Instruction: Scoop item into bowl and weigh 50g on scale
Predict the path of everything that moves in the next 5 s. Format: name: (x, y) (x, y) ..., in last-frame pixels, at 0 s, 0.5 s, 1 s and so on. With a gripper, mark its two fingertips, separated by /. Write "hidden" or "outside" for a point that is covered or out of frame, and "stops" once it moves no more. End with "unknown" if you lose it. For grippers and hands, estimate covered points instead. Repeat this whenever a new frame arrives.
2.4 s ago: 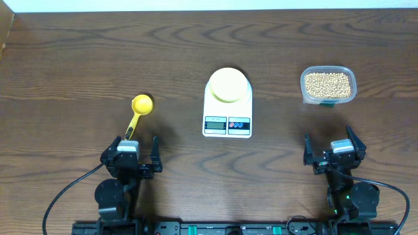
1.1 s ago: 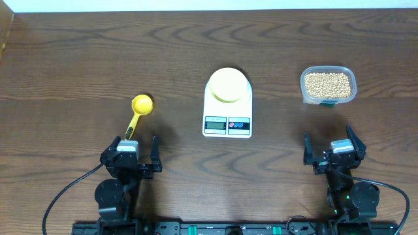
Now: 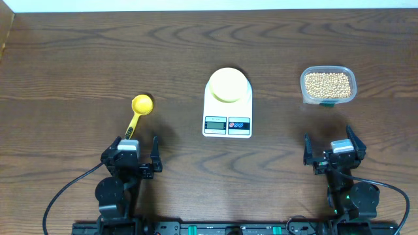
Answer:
robot's left gripper: (122, 137)/(155, 139) (122, 138)/(155, 139) (116, 126)/(151, 127) (121, 114)/(154, 115) (122, 105)/(155, 106) (122, 81)/(155, 87) (114, 84)/(141, 86) (119, 92)/(142, 93) (127, 103)/(142, 103) (134, 101)/(135, 101) (134, 104)/(135, 103)

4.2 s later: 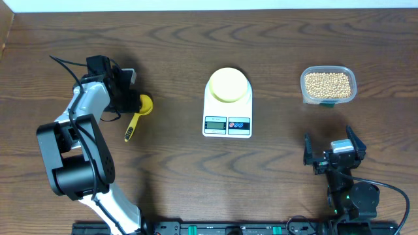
yellow measuring scoop: (139, 114) (142, 111) (144, 109) (143, 109) (142, 109) (142, 108) (144, 106) (145, 103) (146, 102) (144, 100) (143, 95)
robot's left gripper: (129, 104)/(140, 104) (134, 101)/(135, 101) (134, 104)/(135, 104) (129, 106)/(136, 102) (128, 104)/(136, 100) (128, 100)/(134, 97) (128, 101)/(135, 98) (131, 100)/(132, 99) (131, 102)/(132, 101) (125, 92)/(126, 92) (126, 97)/(126, 96)

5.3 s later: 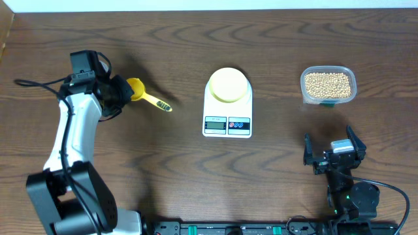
yellow measuring scoop: (144, 93) (152, 87) (158, 84) (164, 81) (166, 84) (167, 88) (169, 89) (177, 84) (185, 77) (197, 68) (216, 66)
robot's left gripper: (127, 95)/(128, 95) (134, 88)/(135, 88) (139, 81)/(140, 80) (148, 83)/(149, 82) (148, 87)/(149, 86) (150, 93)/(151, 92) (154, 95)/(154, 94) (159, 92)/(159, 91) (173, 78)/(174, 78) (182, 66)/(182, 65) (204, 62)/(204, 61)
robot's right gripper: (306, 134)/(344, 127) (306, 134)/(344, 127) (306, 134)/(344, 127) (306, 134)/(344, 127) (306, 134)/(344, 127) (306, 134)/(344, 127) (306, 134)/(344, 127) (306, 134)/(344, 127) (295, 137)/(330, 125) (288, 139)/(319, 121) (274, 115)/(295, 89)

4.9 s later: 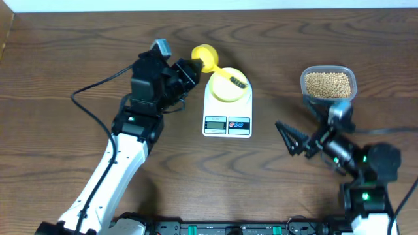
yellow measuring scoop: (214, 65) (223, 67) (228, 71) (233, 75) (239, 77) (245, 73) (255, 70) (267, 72) (274, 71) stops
robot's left gripper: (200, 62)/(201, 61) (209, 65)/(210, 65) (219, 77)/(220, 77) (220, 77)/(220, 76) (224, 79)/(224, 79) (220, 83)/(228, 74) (215, 79)/(227, 73) (206, 96)/(223, 95) (226, 120)/(227, 120) (235, 119)/(236, 120) (235, 122)/(236, 122)
robot's right gripper: (277, 123)/(300, 98) (248, 94)/(263, 68) (240, 92)/(254, 70) (239, 88)/(245, 80) (239, 85)/(240, 84) (240, 83)/(240, 83) (257, 75)/(257, 75) (268, 71)/(268, 71) (272, 72)/(272, 72) stops

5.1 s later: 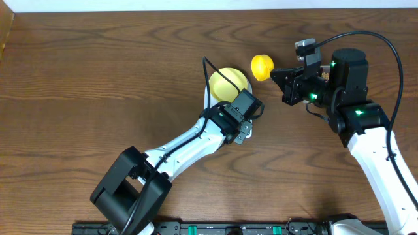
robot's left gripper: (235, 122)/(236, 123) (236, 122)/(237, 123) (234, 124)/(235, 125) (232, 122)/(233, 123) (232, 124)/(233, 124) (234, 122)/(234, 123) (233, 123)/(234, 123) (232, 123)/(233, 124) (232, 123)/(233, 123) (235, 104)/(236, 105) (235, 104)/(236, 104)

